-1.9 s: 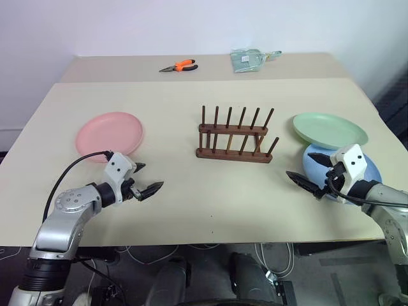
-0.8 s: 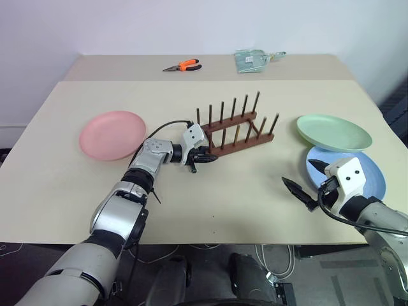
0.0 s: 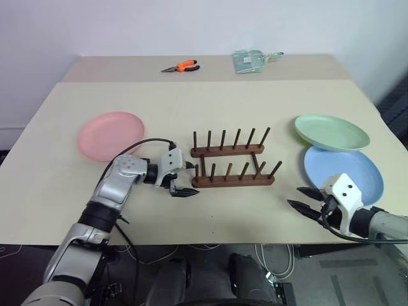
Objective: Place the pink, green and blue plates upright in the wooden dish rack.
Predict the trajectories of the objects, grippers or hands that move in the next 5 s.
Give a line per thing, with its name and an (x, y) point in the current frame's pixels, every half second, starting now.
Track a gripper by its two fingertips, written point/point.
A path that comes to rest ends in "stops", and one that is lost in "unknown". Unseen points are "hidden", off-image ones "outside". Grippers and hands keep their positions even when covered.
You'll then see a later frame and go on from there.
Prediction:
wooden dish rack: (232, 161) (234, 154) (231, 145) (232, 143) (236, 144) (234, 144) stops
pink plate: (111, 136) (114, 136) (109, 137) (109, 137) (115, 133) (178, 90) (215, 69) (236, 62) (255, 90) (273, 119) (273, 124)
left gripper: (195, 166)/(200, 192) (205, 175)/(209, 183) (187, 165)/(195, 172) (102, 141)/(106, 148) (92, 147)/(95, 151) (142, 89)/(146, 93) (163, 54)/(166, 55) (143, 37)/(148, 38) (178, 97)/(185, 106) (213, 157)/(222, 175) (214, 162)/(223, 180)
right gripper: (296, 188)/(287, 200) (269, 179)/(266, 182) (260, 170)/(252, 178) (247, 163)/(234, 184) (247, 145)/(231, 171) (229, 116)/(217, 145) (219, 107)/(216, 110) (230, 99)/(227, 104) (256, 102)/(247, 107) (282, 105)/(266, 110) (332, 125)/(305, 142)

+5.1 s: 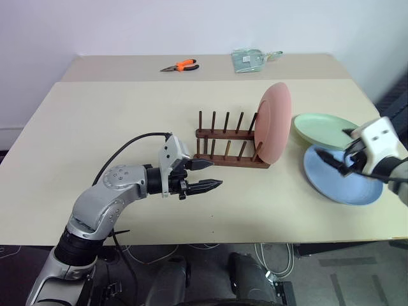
green plate: (331, 131) (335, 122) (374, 42) (266, 73) (252, 101) (240, 121) (238, 121) (243, 122) (240, 122) stops
blue plate: (343, 173) (342, 172) (342, 172) (342, 172) (343, 172) (344, 173) (342, 172) (349, 171) (309, 146) (261, 120) (212, 94)
left gripper: (214, 163)/(223, 182) (213, 168)/(222, 187) (201, 161)/(211, 178) (190, 157)/(200, 173) (192, 157)/(203, 173) (194, 157)/(204, 173) (203, 162)/(212, 179) (211, 166)/(220, 184) (195, 160)/(205, 177) (175, 154)/(186, 169) (155, 149)/(168, 161)
right gripper: (342, 130)/(314, 150) (326, 138)/(323, 147) (376, 48)/(370, 51) (277, 67)/(271, 69) (285, 67)/(268, 73) (305, 52)/(275, 66) (335, 157)/(306, 171) (326, 172)/(319, 178) (294, 136)/(288, 142) (256, 97)/(251, 100) (217, 57)/(214, 59)

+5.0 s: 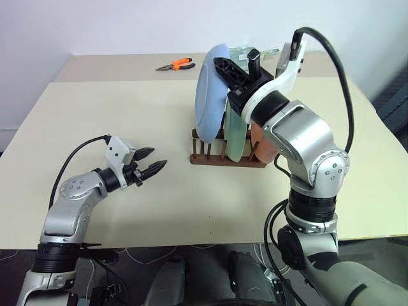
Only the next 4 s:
pink plate: (269, 123) (275, 123) (277, 123) (282, 124) (294, 128) (295, 128) (292, 128) (288, 127) (282, 126)
green plate: (237, 121) (252, 124) (254, 124) (259, 125) (256, 125) (252, 124) (244, 122) stops
blue plate: (212, 94) (209, 108) (204, 120) (209, 120) stops
left gripper: (155, 149)/(168, 161) (157, 148)/(170, 161) (164, 153)/(177, 166) (215, 170)/(224, 190) (215, 173)/(223, 193) (217, 173)/(225, 193) (218, 172)/(225, 192) (215, 171)/(223, 190) (213, 170)/(221, 189)
right gripper: (217, 57)/(214, 59) (215, 50)/(207, 52) (309, 112)/(294, 124) (271, 159)/(268, 161) (265, 144)/(261, 148) (261, 141)/(258, 145) (265, 133)/(263, 136) (294, 124)/(292, 127) (314, 121)/(312, 124)

